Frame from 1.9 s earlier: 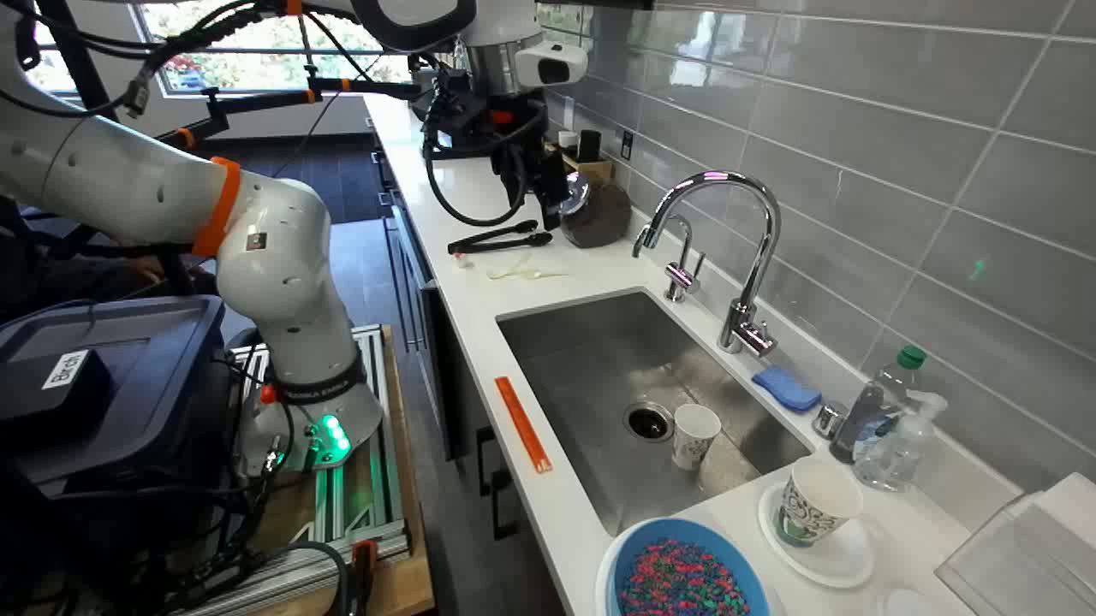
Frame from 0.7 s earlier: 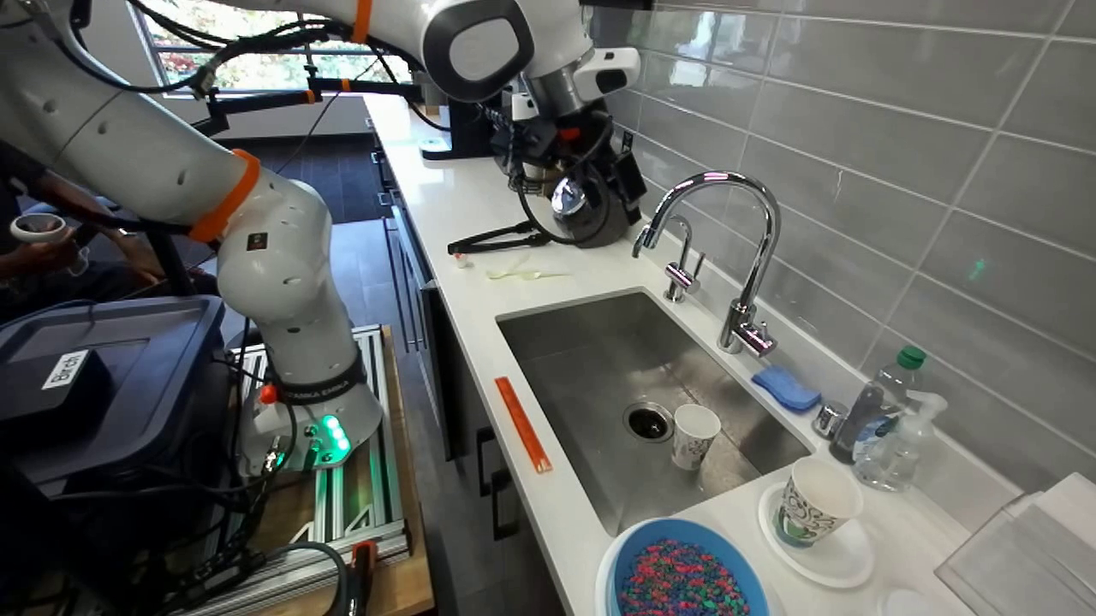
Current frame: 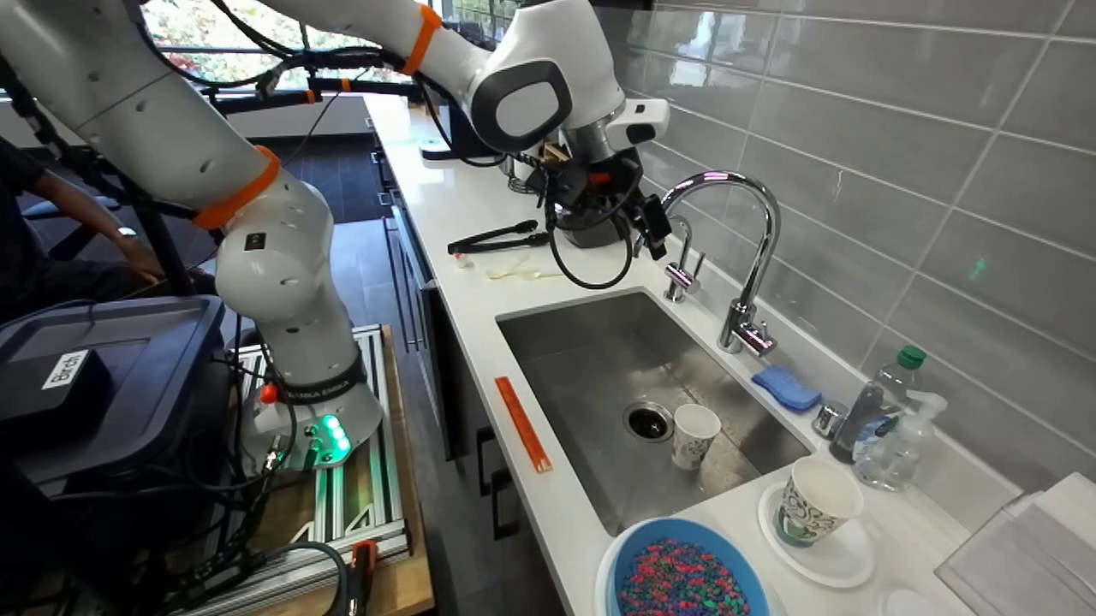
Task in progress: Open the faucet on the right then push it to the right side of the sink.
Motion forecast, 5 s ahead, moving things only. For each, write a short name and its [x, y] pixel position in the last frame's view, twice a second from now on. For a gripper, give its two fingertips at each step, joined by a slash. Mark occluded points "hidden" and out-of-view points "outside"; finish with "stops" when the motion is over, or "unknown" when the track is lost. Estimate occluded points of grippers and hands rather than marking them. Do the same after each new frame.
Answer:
gripper: [659, 256]/[625, 238] [680, 267]/[649, 248] [692, 310]/[668, 283] [694, 304]/[669, 278] [693, 299]/[667, 276] [701, 296]/[675, 273] [709, 308]/[683, 285] [732, 324]/[705, 300] [753, 337]/[725, 311] [765, 342]/[736, 316] [768, 343]/[739, 317]

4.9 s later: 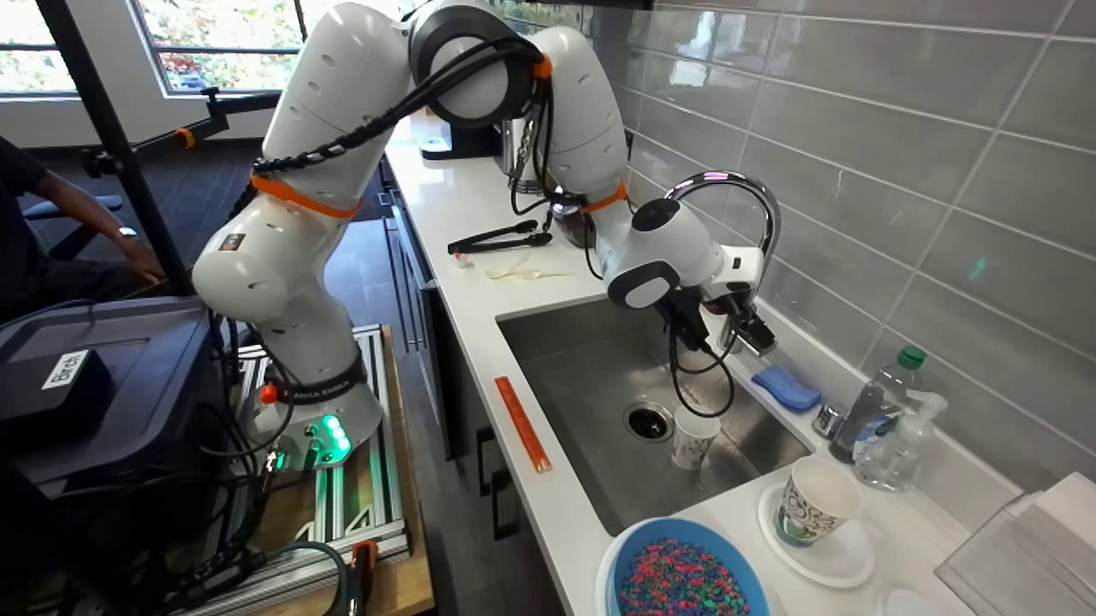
gripper: [766, 342]/[738, 316] [779, 345]/[750, 319] [784, 345]/[758, 322] [786, 345]/[761, 323] [787, 344]/[764, 323] [787, 344]/[764, 323] [782, 339]/[765, 323] [781, 338]/[768, 326] [788, 345]/[764, 322] stops

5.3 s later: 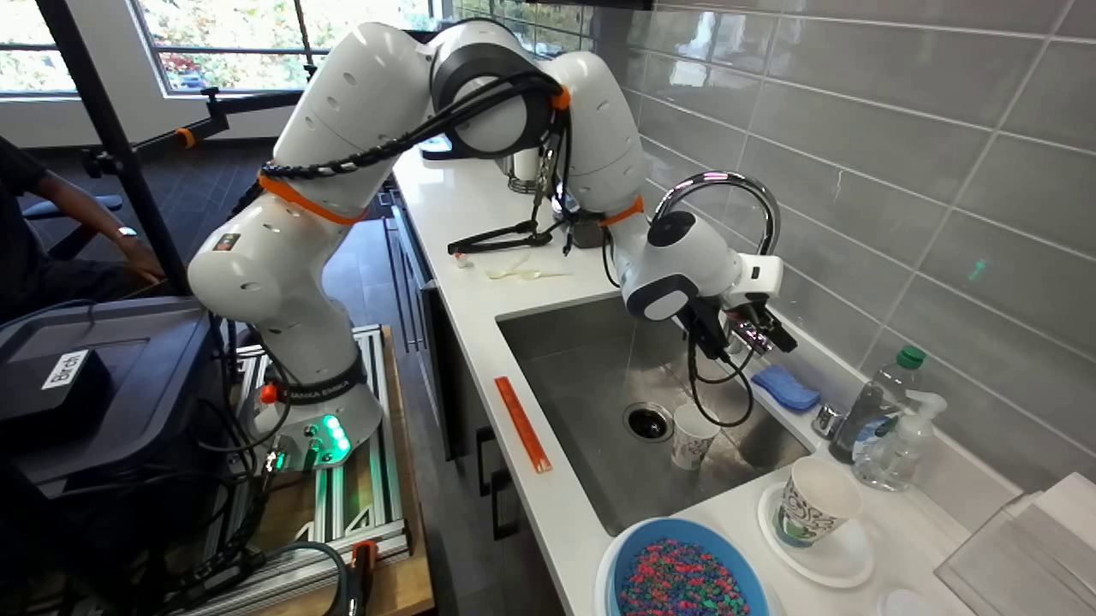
gripper: [789, 345]/[760, 318] [777, 346]/[749, 318] [737, 320]/[708, 296] [705, 313]/[677, 290] [700, 313]/[673, 290] [703, 284]/[674, 264] [683, 266]/[655, 246] [660, 262]/[634, 241] [663, 258]/[636, 236] [678, 245]/[649, 224] [681, 240]/[650, 220]

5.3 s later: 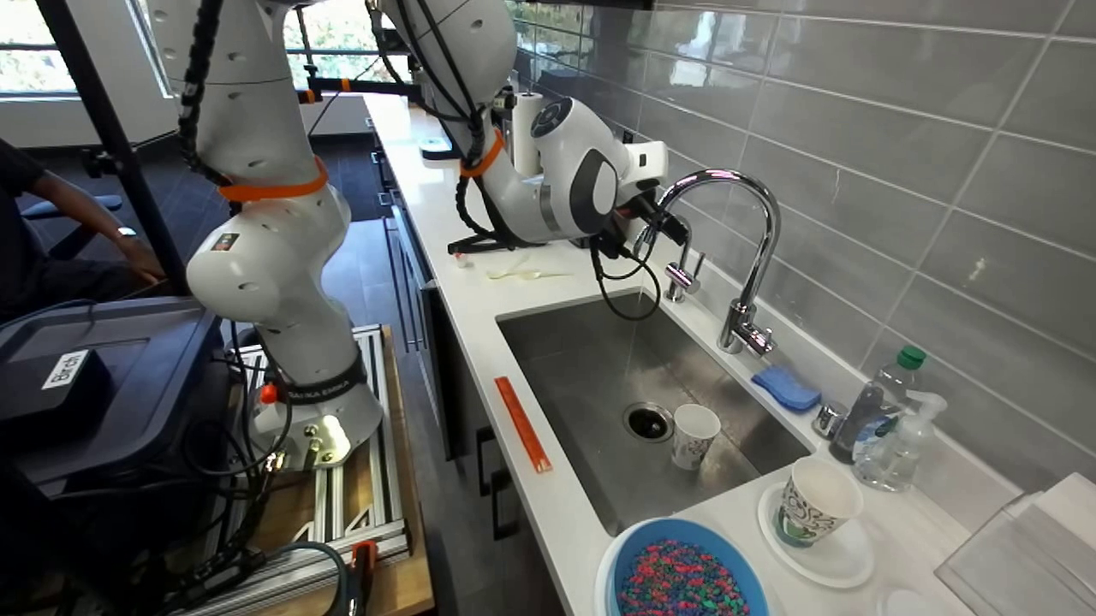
gripper: [680, 240]/[650, 220] [671, 236]/[640, 216] [675, 235]/[644, 215] [677, 233]/[646, 213] [669, 218]/[637, 204] [690, 204]/[660, 199] [687, 206]/[657, 201] [683, 215]/[655, 210] [684, 225]/[658, 218] [694, 233]/[667, 226] [701, 240]/[674, 233]

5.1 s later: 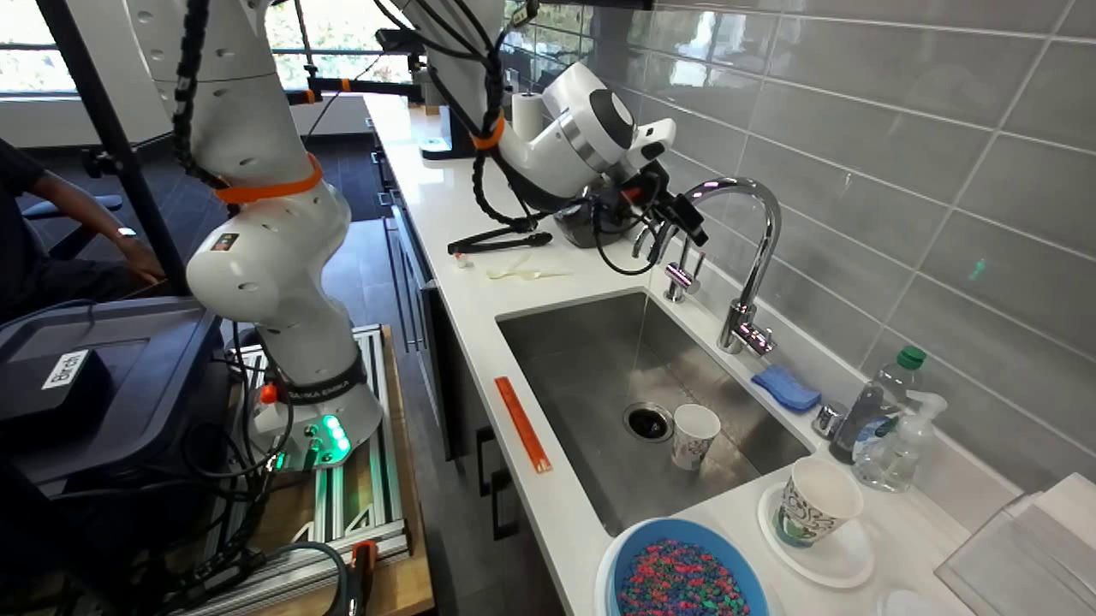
chrome gooseneck faucet spout: [726, 236] [729, 238] [732, 241] [734, 243] [737, 246] [742, 248] [746, 251] stops
gripper: [702, 241]/[675, 234] [710, 248]/[683, 241] [718, 254]/[690, 248] [729, 257]/[701, 251] [742, 259]/[713, 254] [754, 264]/[723, 258] [765, 269]/[733, 263] [774, 272]/[742, 265] [779, 273]/[747, 266] [771, 273]/[738, 263] [725, 308]/[697, 291]

